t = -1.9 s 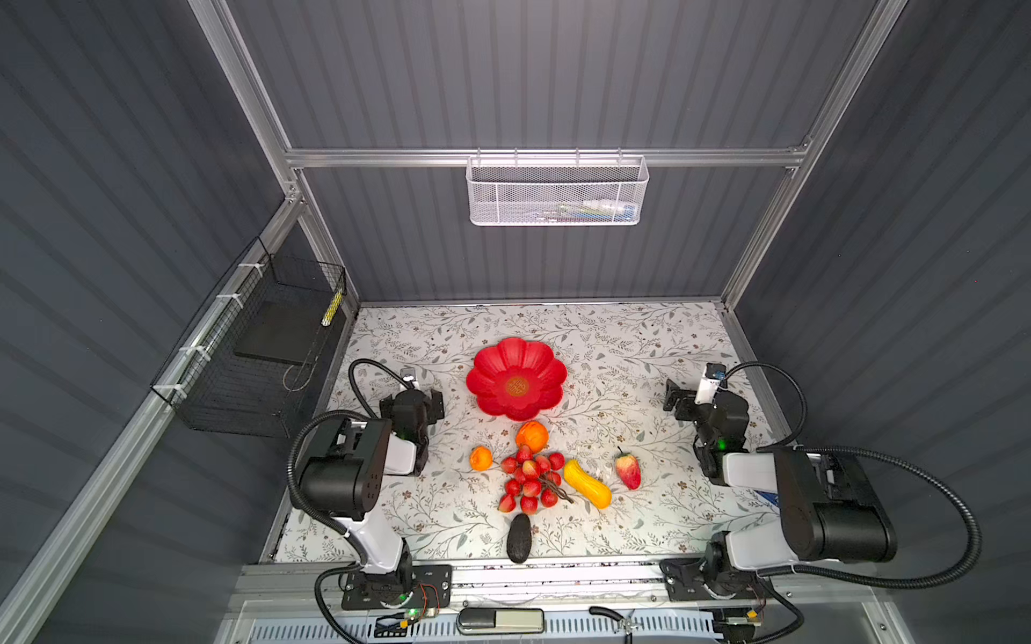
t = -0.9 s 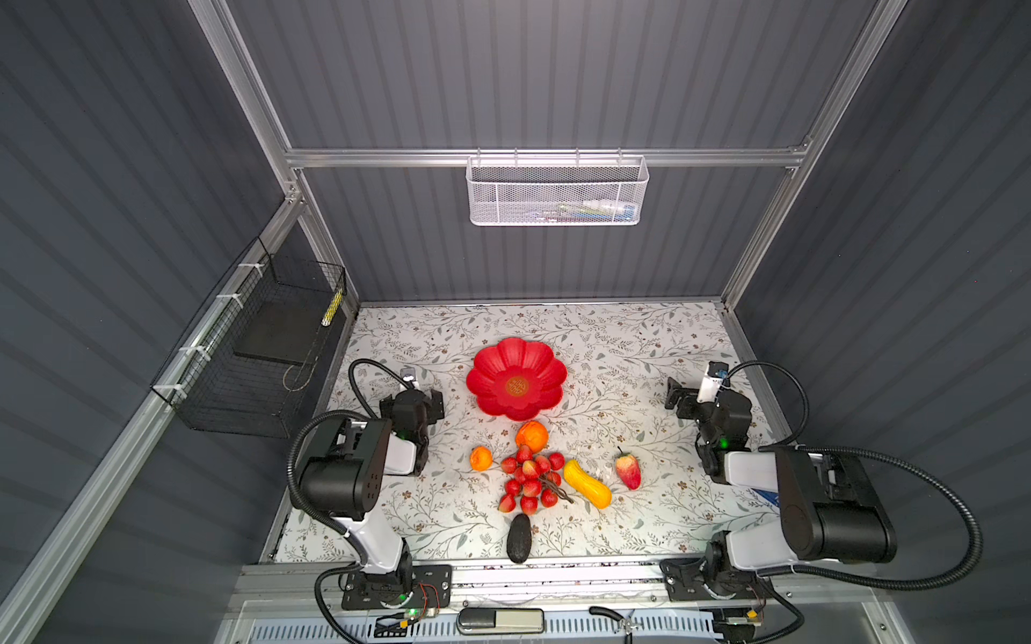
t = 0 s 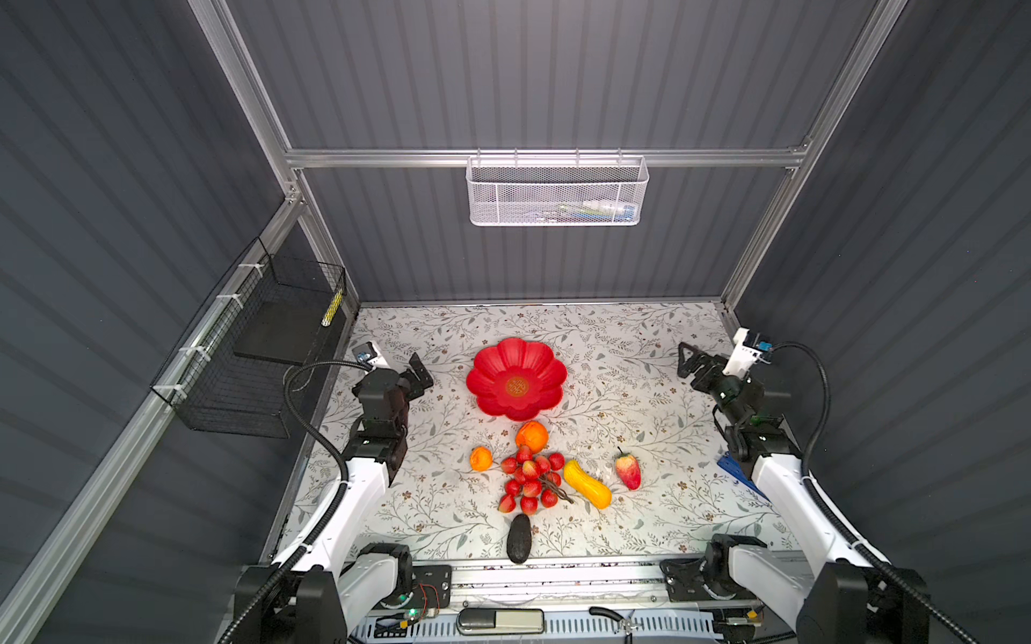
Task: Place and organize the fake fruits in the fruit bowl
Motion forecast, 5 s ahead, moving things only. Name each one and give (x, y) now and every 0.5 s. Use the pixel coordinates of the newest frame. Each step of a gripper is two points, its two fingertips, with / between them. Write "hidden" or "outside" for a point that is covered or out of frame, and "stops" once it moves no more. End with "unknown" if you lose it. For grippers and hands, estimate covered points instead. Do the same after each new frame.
red-yellow apple: (628, 470) (628, 470) (628, 470) (627, 467) (592, 386) (540, 367) (521, 374) (517, 366) stops
robot's left gripper: (377, 373)/(416, 356) (398, 385)/(433, 368) (398, 392)/(433, 374) (398, 394)/(433, 376) (402, 401)/(435, 381) (405, 414)/(437, 393) (417, 424)/(448, 404) (436, 438)/(464, 419) (455, 446)/(484, 431) (467, 454)/(489, 444) (471, 443)/(485, 438)
robot's right gripper: (680, 345)/(711, 355) (619, 445)/(653, 448) (614, 468)/(647, 470) (619, 463)/(634, 464) (578, 373)/(593, 370) (526, 366)/(539, 361) (513, 383)/(528, 376) (504, 364)/(531, 351) (505, 373)/(532, 360) (534, 337)/(566, 327) (577, 352)/(610, 349)

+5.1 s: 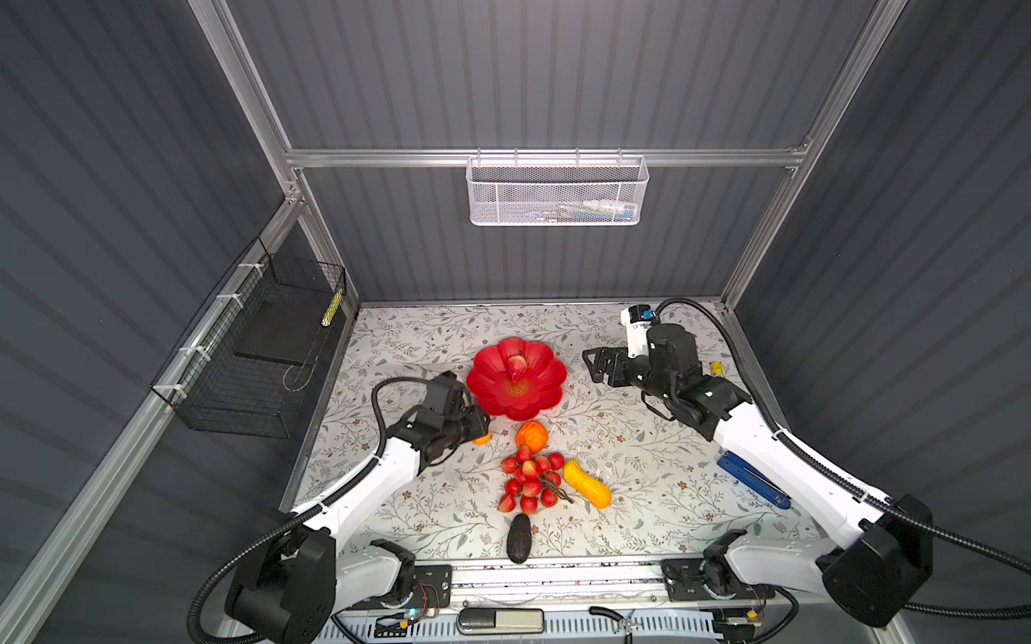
small orange: (478, 433) (503, 390) stops
long yellow squash: (586, 483) (586, 483) (586, 483) (586, 483) (590, 483) (598, 433) (548, 361) (536, 367) (530, 382) stops
robot's left gripper: (475, 421)/(489, 417) (499, 381)/(513, 380) (500, 383)/(520, 380) (487, 356)/(521, 351) (437, 349)/(475, 337) (419, 372)/(457, 356) (400, 385)/(441, 370) (404, 401)/(446, 387) (411, 407)/(451, 393) (455, 449)/(488, 438) (482, 491)/(520, 490)
robot's right gripper: (583, 354)/(617, 352) (602, 417)/(634, 413) (594, 470)/(623, 461) (580, 487)/(606, 474) (583, 487)/(596, 482) (590, 435)/(603, 432) (540, 363)/(551, 361) (529, 370)/(541, 368) (523, 372)/(545, 370) (548, 334)/(582, 331) (585, 351)/(620, 353)

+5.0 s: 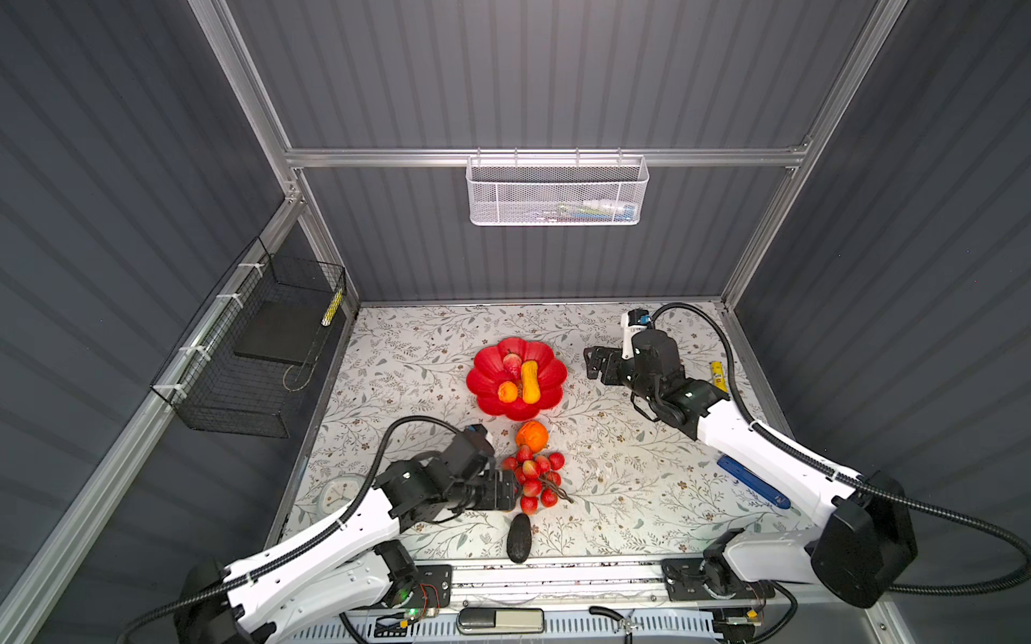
dark avocado: (519, 538) (519, 538) (518, 537) (504, 503) (489, 395) (495, 380) stops
large orange: (532, 436) (532, 436) (532, 436) (532, 436) (532, 436) (532, 436) (532, 436) (532, 436) (532, 436) (545, 432) (566, 415)
robot's left gripper: (482, 491)/(520, 490) (502, 526)/(537, 535) (510, 529)/(530, 534) (496, 482)/(514, 486) (475, 383)/(491, 384) (489, 372)/(503, 373) (481, 360)/(513, 361) (424, 361)/(465, 350) (398, 389)/(438, 372) (399, 393)/(439, 375) (406, 396)/(446, 378)
robot's right gripper: (585, 351)/(620, 353) (592, 355)/(628, 357) (594, 359)/(631, 362) (597, 359)/(633, 363) (605, 364)/(642, 367) (608, 381)/(644, 385) (587, 395)/(620, 396) (530, 428)/(559, 421) (518, 433)/(546, 427) (527, 435)/(546, 432) (569, 397)/(590, 394)

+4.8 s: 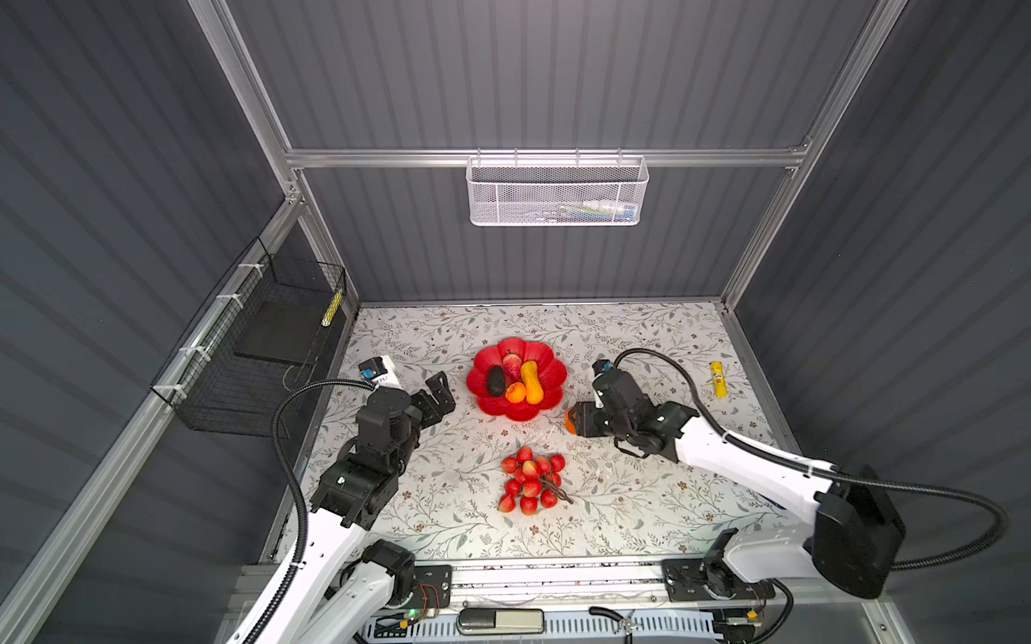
large orange: (580, 420) (538, 405) (519, 399) stops
bunch of red lychees: (533, 480) (533, 480) (533, 480) (533, 480) (533, 480) (533, 480) (532, 485) (531, 492) (534, 471) (523, 409) (513, 372)
robot's left gripper: (403, 392)/(443, 375) (405, 400)/(444, 383) (403, 401)/(443, 385) (429, 396)/(468, 391) (515, 415)/(538, 435) (554, 466)/(559, 492) (564, 489)/(564, 515) (567, 485)/(567, 499) (573, 455)/(574, 459) (544, 358)/(546, 360) (531, 346)/(533, 349)
robot's right gripper: (570, 415)/(591, 413) (525, 383)/(545, 378) (505, 402)/(526, 395) (506, 390)/(536, 380) (603, 366)/(637, 369) (617, 374)/(649, 381) (621, 375)/(653, 383) (624, 379)/(656, 387) (624, 379)/(655, 388) (630, 378)/(662, 387) (637, 385)/(668, 394)

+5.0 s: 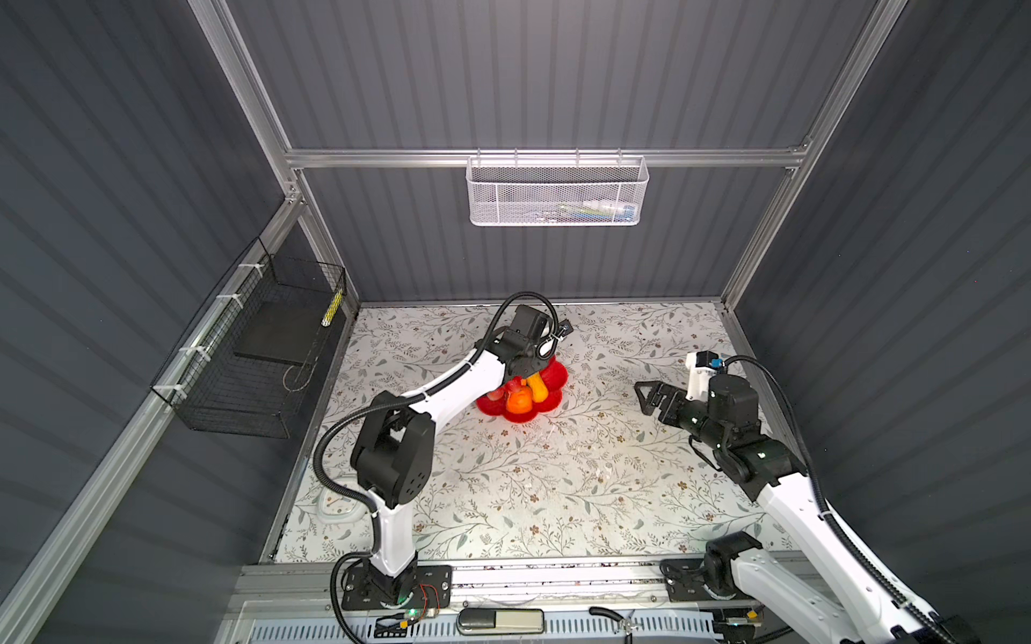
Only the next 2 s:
robot's left gripper: (532, 346)/(533, 348) (529, 337)/(550, 367) (527, 298)/(561, 326) (402, 399)/(445, 401) (391, 408)/(429, 403)
robot's right gripper: (637, 385)/(668, 394) (637, 388)/(668, 397) (645, 372)/(678, 380) (682, 387)/(722, 398) (681, 384)/(720, 392)

